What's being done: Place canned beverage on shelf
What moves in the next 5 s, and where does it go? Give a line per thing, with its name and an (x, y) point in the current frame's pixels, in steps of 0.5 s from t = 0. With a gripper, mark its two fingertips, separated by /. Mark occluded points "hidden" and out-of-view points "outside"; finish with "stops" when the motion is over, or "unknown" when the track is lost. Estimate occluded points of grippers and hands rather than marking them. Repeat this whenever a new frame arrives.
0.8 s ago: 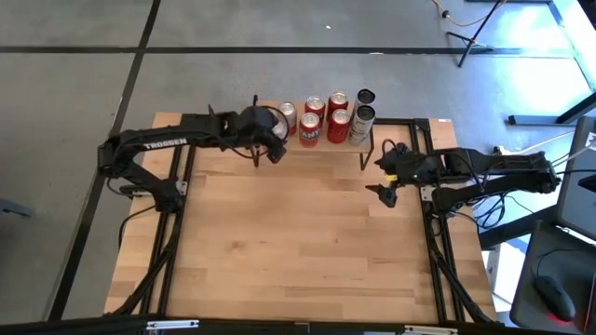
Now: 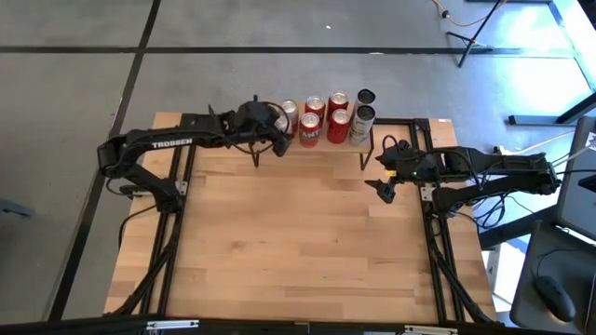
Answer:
robot's left gripper: (282, 123)/(292, 133) (288, 125)/(298, 136) (287, 127)/(298, 140) (280, 114)/(291, 132) (270, 130)/(281, 150) (272, 120)/(286, 138) (281, 135)/(286, 157) (275, 158)/(276, 183) (267, 174)/(264, 201) (249, 181)/(245, 205) (239, 184)/(234, 208)
robot's right gripper: (365, 181)/(376, 160) (365, 180)/(376, 159) (365, 181)/(375, 161) (365, 184)/(375, 163) (365, 183)/(375, 162) (365, 183)/(375, 162) (362, 187)/(370, 166) (371, 183)/(373, 175) (378, 182)/(378, 181) stops

